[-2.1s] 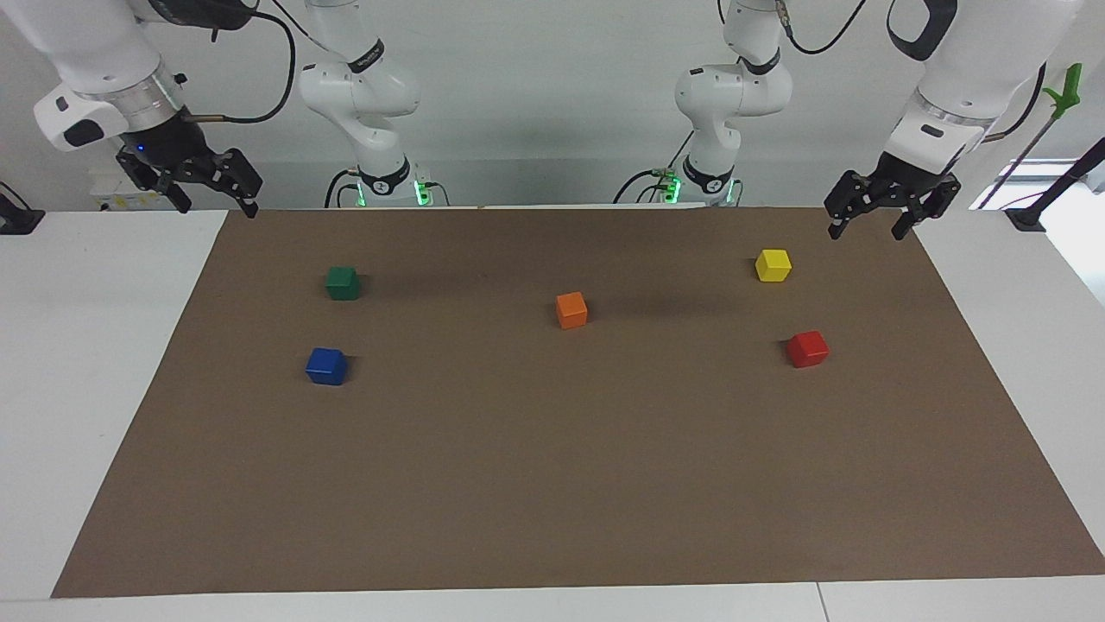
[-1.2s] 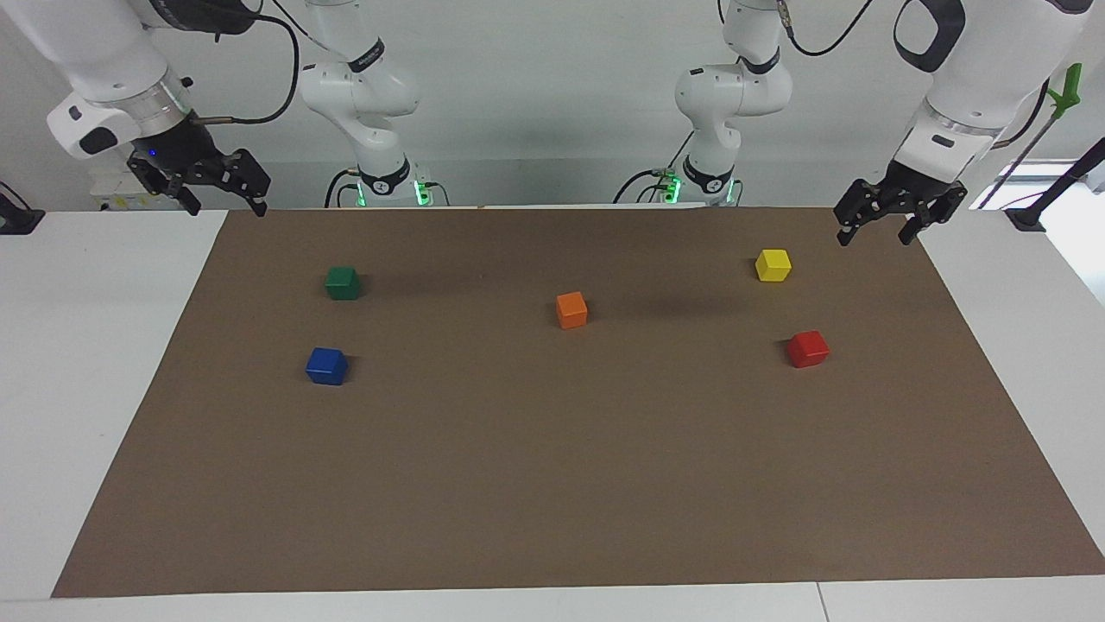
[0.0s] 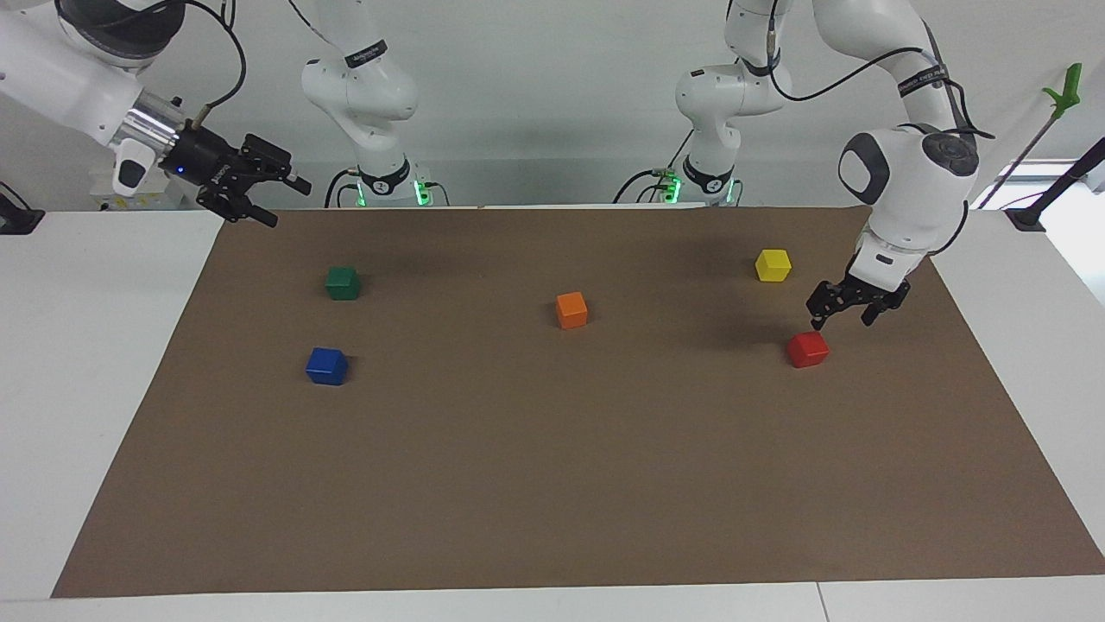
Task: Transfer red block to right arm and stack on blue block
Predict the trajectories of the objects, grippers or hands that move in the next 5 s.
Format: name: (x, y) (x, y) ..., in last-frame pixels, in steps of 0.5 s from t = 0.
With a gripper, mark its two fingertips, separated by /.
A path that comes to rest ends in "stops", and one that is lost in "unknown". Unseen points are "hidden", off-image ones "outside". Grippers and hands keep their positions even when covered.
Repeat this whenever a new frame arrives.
red block: (806, 349) (806, 349) (806, 349) (806, 349) (806, 349) (807, 349) (811, 346) (775, 322) (703, 270) (645, 220) (625, 191)
robot's left gripper: (818, 328)/(865, 323) (810, 341)/(853, 331) (800, 344)/(841, 334) (796, 338)/(836, 329) (793, 350)/(834, 340) (800, 352)/(823, 347) (809, 348)/(830, 340) (785, 330)/(793, 312) (711, 276)/(707, 250) (653, 227)/(649, 197) (638, 202)/(634, 172)
robot's right gripper: (277, 221)/(309, 191) (317, 232)/(329, 193) (368, 230)/(362, 184) (424, 219)/(407, 173) (481, 224)/(453, 184) (514, 217)/(480, 181) (520, 216)/(486, 180) (538, 218)/(506, 182) (563, 218)/(534, 180) (580, 233)/(553, 195) (598, 226)/(567, 187)

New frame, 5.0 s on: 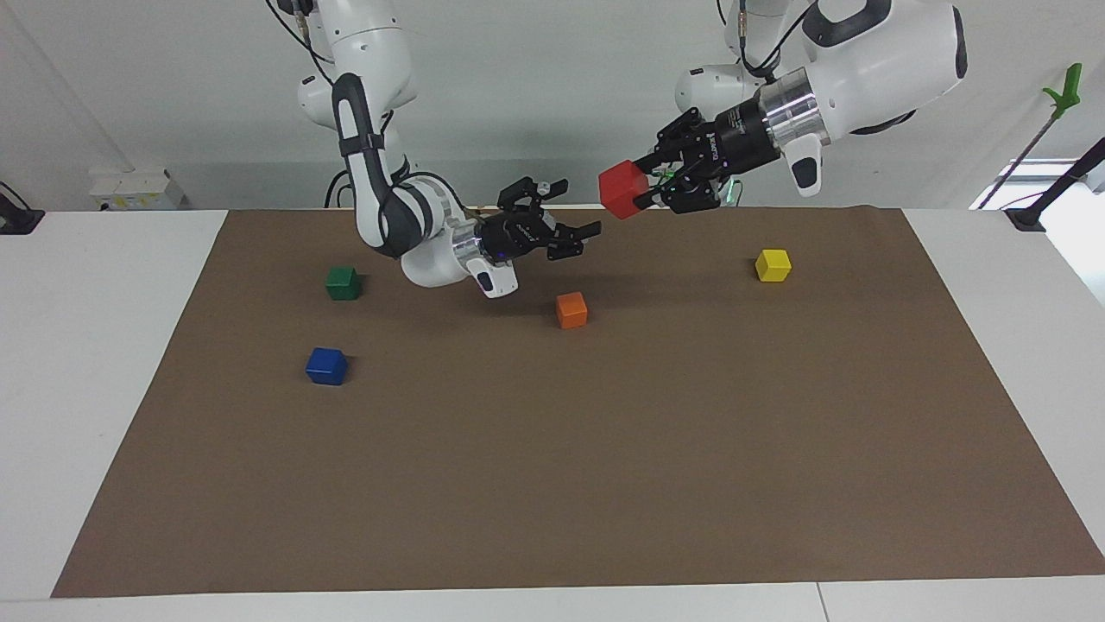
red block: (623, 188) (620, 187) (610, 185) (604, 187) (605, 190) (607, 193) (603, 199) (560, 200) (491, 220) (426, 232) (362, 247)
robot's left gripper: (637, 202)/(634, 172) (633, 198)/(630, 169) (622, 197)/(620, 168) (613, 198)/(611, 169) (620, 203)/(617, 174) (622, 206)/(617, 159) (624, 205)/(619, 156) (643, 225)/(636, 179) (687, 252)/(694, 218) (765, 271)/(800, 255) (821, 263)/(871, 262)
robot's right gripper: (599, 224)/(568, 186) (601, 219)/(566, 179) (623, 213)/(588, 171) (626, 214)/(595, 175) (625, 209)/(605, 182) (628, 211)/(609, 184) (624, 218)/(605, 190) (578, 220)/(565, 190) (502, 244)/(500, 214) (425, 254)/(438, 227) (361, 264)/(385, 243)

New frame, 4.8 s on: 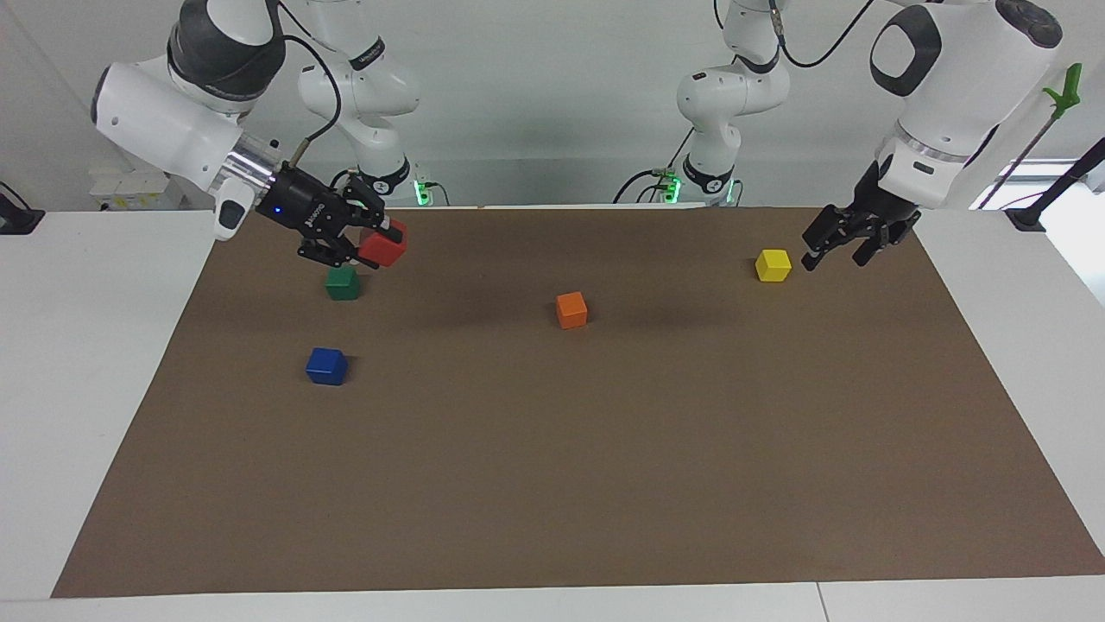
red block: (382, 244) (324, 254) (298, 273) (306, 314) (310, 341) (316, 350) stops
robot's left gripper: (809, 266)/(856, 262) (825, 262)/(877, 262) (833, 262)/(887, 260) (835, 265)/(889, 261) (833, 264)/(886, 261) (826, 263)/(880, 261) (826, 263)/(880, 261) (820, 257)/(874, 255) (816, 230)/(872, 228) (821, 220)/(877, 218) (820, 221)/(877, 219)
robot's right gripper: (380, 263)/(401, 240) (311, 271)/(341, 258) (281, 285)/(317, 282) (289, 327)/(324, 325) (293, 354)/(326, 353) (302, 362)/(334, 361) (303, 362)/(334, 361) (299, 362)/(330, 362) (299, 362)/(330, 363) (292, 361)/(339, 362) (275, 351)/(328, 352)

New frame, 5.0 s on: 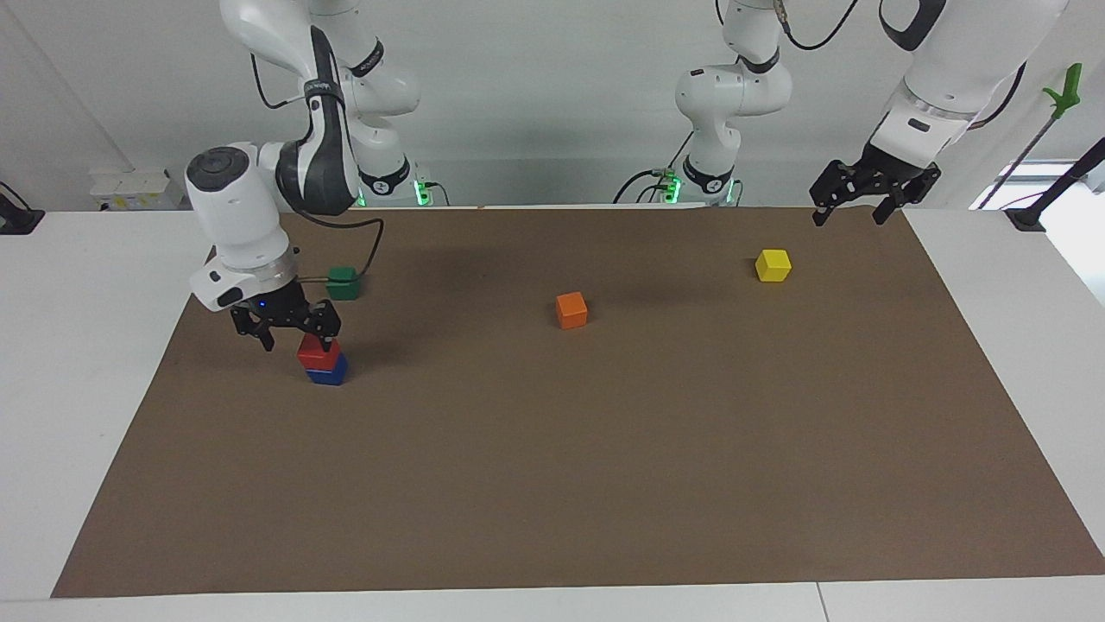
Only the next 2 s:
robot's right gripper: (271, 347)/(325, 348) (222, 283)/(285, 283) (207, 222)/(273, 222) (205, 216)/(271, 216) (210, 225)/(274, 224)

